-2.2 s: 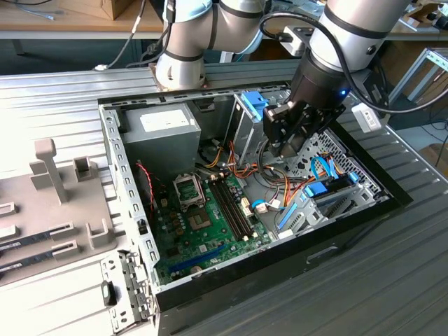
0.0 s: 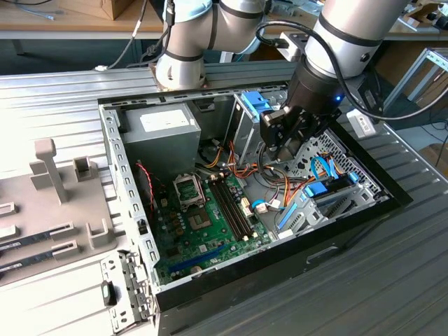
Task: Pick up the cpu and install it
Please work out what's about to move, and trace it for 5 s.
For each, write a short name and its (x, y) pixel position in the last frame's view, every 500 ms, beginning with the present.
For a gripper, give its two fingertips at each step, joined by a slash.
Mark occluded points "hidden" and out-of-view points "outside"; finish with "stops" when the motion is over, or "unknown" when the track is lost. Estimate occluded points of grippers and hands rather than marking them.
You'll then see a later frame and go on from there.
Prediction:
cpu chip: (283, 156) (282, 157) (277, 159) (273, 160) (269, 162) (266, 163) (263, 164) (260, 165) (257, 167) (254, 170) (251, 173)
gripper: (290, 152)/(272, 156) (289, 152)/(271, 156) (284, 153)/(266, 157) (279, 155)/(260, 159) (276, 156)/(257, 161) (274, 158)/(255, 162) (271, 159)/(252, 163) (267, 160)/(248, 165) (264, 162)/(244, 167) (260, 166)/(241, 171) (258, 169)/(238, 173)

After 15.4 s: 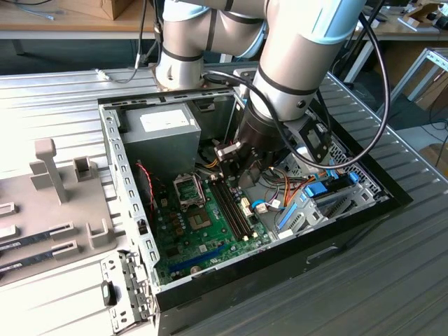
cpu chip: (245, 183) (245, 184) (245, 184) (244, 185) (244, 186) (243, 188) (241, 190) (238, 192) (235, 194) (230, 198) (224, 203)
gripper: (253, 178)/(234, 183) (252, 179)/(234, 184) (252, 179)/(234, 184) (252, 180)/(233, 185) (252, 181)/(233, 186) (250, 183)/(232, 188) (249, 185)/(231, 190) (246, 187)/(227, 192) (243, 189)/(225, 194) (236, 192)/(217, 198) (229, 198)/(211, 204)

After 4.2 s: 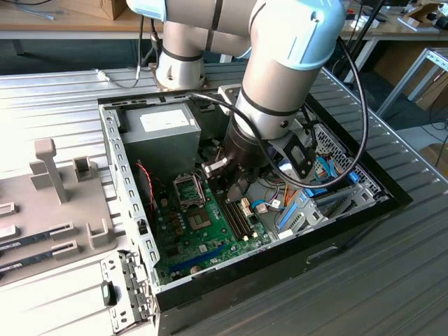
cpu chip: (234, 195) (227, 200) (222, 205) (220, 207) (220, 207) (219, 207) (217, 208) (216, 208) (214, 210) (209, 212) (205, 217)
gripper: (240, 190)/(222, 196) (233, 194)/(215, 200) (228, 200)/(210, 206) (228, 201)/(209, 207) (228, 201)/(209, 207) (226, 201)/(208, 207) (225, 202)/(206, 208) (224, 202)/(206, 208) (221, 204)/(203, 210) (219, 206)/(200, 212) (213, 210)/(195, 216)

